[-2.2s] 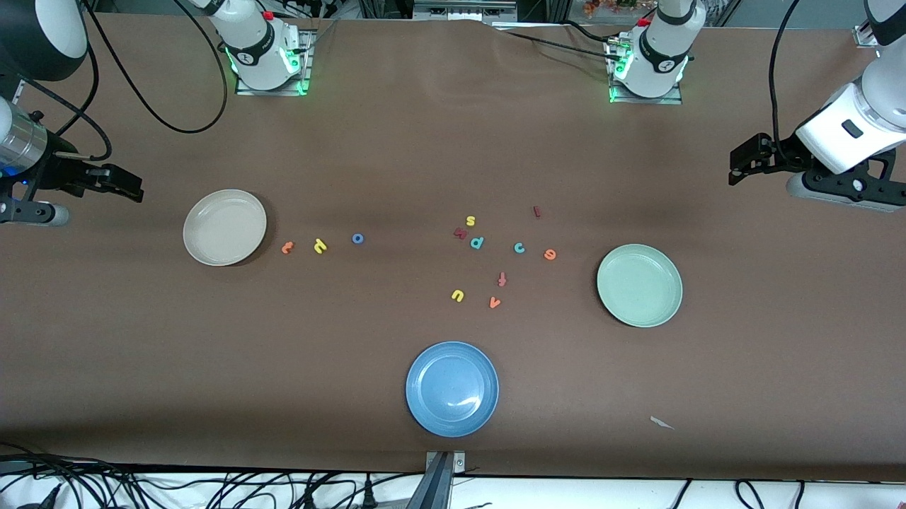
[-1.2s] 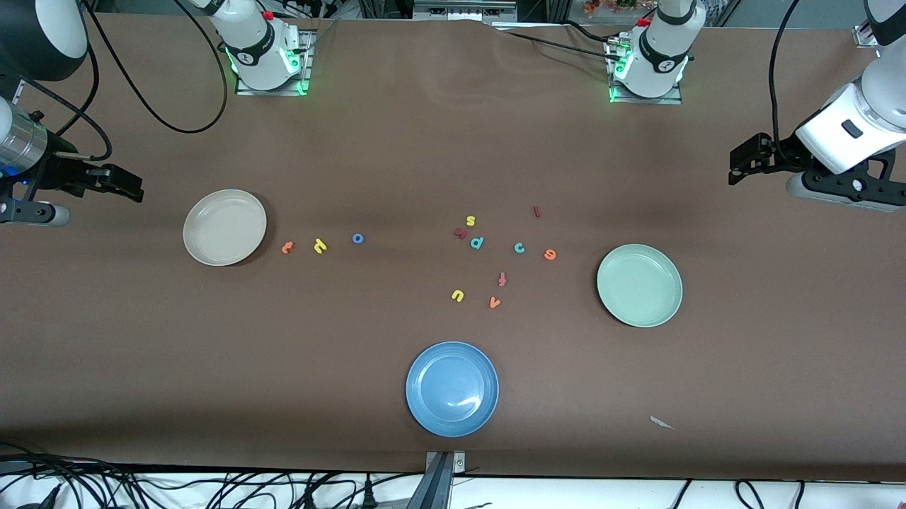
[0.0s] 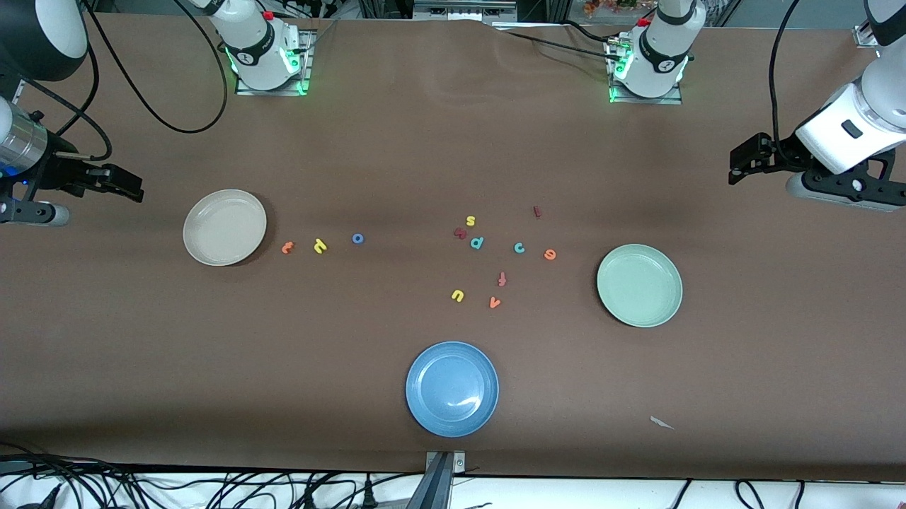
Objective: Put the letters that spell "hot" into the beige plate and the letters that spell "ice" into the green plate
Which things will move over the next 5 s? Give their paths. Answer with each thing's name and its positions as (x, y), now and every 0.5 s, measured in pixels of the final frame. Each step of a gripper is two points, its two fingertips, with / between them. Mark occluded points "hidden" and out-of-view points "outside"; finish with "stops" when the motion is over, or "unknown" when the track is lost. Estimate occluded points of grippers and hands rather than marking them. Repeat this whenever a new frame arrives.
robot's left gripper: (731, 180)/(787, 190) (731, 180)/(788, 190) (731, 180)/(787, 190) (721, 185)/(775, 195) (645, 217)/(691, 232) (570, 260)/(608, 278) (548, 256)/(578, 272) (536, 246)/(560, 259) (539, 247)/(556, 256) (544, 249)/(554, 254) (587, 256)/(598, 261)
robot's right gripper: (86, 193)/(140, 197) (116, 198)/(170, 199) (204, 239)/(251, 233) (264, 259)/(303, 247) (291, 249)/(324, 234) (298, 248)/(326, 235) (303, 251)/(329, 239) (311, 250)/(330, 241) (316, 249)/(325, 245) (311, 249)/(321, 246) (232, 234)/(243, 232)

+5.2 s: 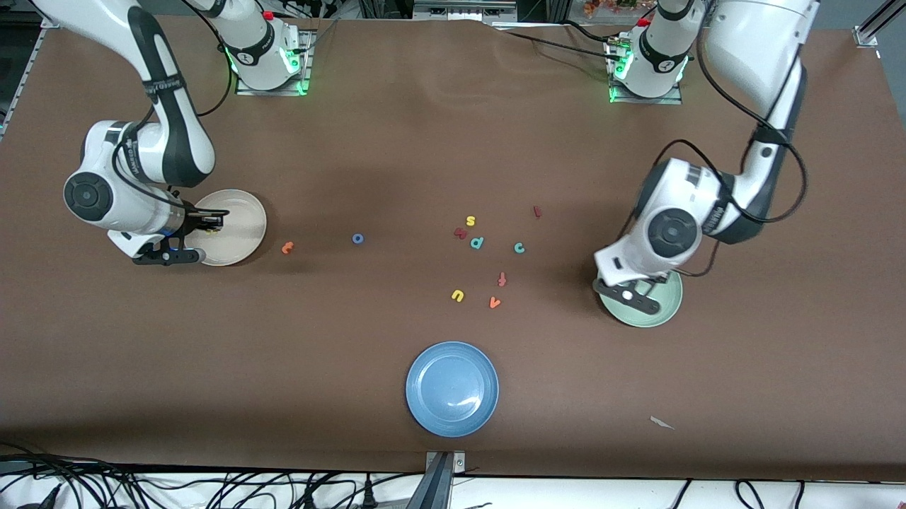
robot's left gripper: (620, 268)/(631, 273) (630, 284)/(648, 291) (587, 276)/(624, 290) (527, 246)/(561, 261) (509, 234)/(534, 250) (513, 241)/(532, 254) (518, 245)/(526, 251) (562, 258)/(572, 265) (623, 271)/(632, 277) (605, 261)/(629, 278) (561, 239)/(598, 249)
robot's right gripper: (207, 228)/(218, 227) (201, 222)/(212, 222) (194, 231)/(229, 229) (241, 234)/(276, 231) (264, 243)/(296, 238) (271, 248)/(301, 241) (277, 248)/(297, 243) (280, 249)/(295, 245) (283, 248)/(292, 247) (283, 250)/(291, 248) (256, 242)/(264, 241)

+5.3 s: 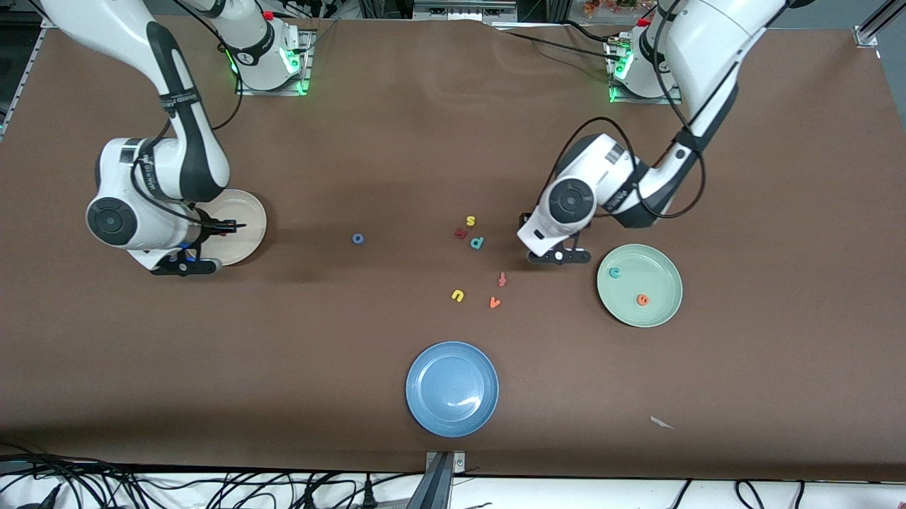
robot's left gripper: (532, 223)/(569, 223) (518, 212)/(552, 209) (518, 204)/(541, 202) (524, 204)/(541, 203) (531, 204)/(534, 204) (537, 207)/(540, 207) (581, 228)/(585, 229) (639, 252)/(642, 253) (640, 261)/(649, 263) (618, 263)/(653, 274) (644, 252)/(690, 265)
robot's right gripper: (219, 228)/(226, 228) (221, 222)/(231, 222) (208, 223)/(241, 223) (254, 229)/(293, 229) (316, 235)/(352, 235) (339, 238)/(368, 238) (348, 239)/(369, 238) (351, 241)/(369, 240) (354, 241)/(365, 240) (348, 241)/(359, 241) (283, 231)/(295, 232)

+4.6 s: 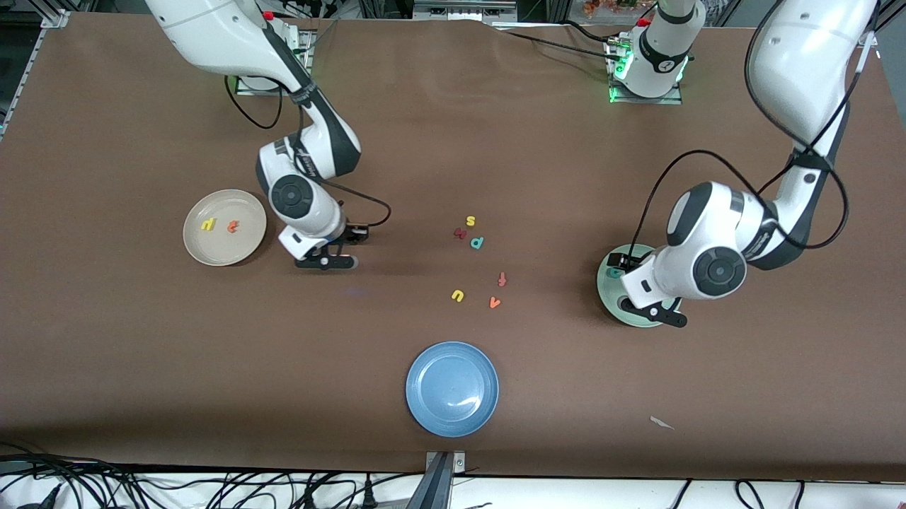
robot's left gripper: (617, 263)/(655, 274) (649, 251)/(696, 264) (692, 228)/(747, 236) (711, 192)/(768, 197) (704, 186)/(759, 192) stops
robot's right gripper: (343, 241)/(354, 241) (272, 229)/(284, 230) (234, 213)/(245, 213) (234, 213)/(252, 214) (178, 215)/(220, 218) (111, 202)/(161, 206) (105, 198)/(157, 202) (105, 201)/(157, 205) (102, 208)/(153, 212) stops

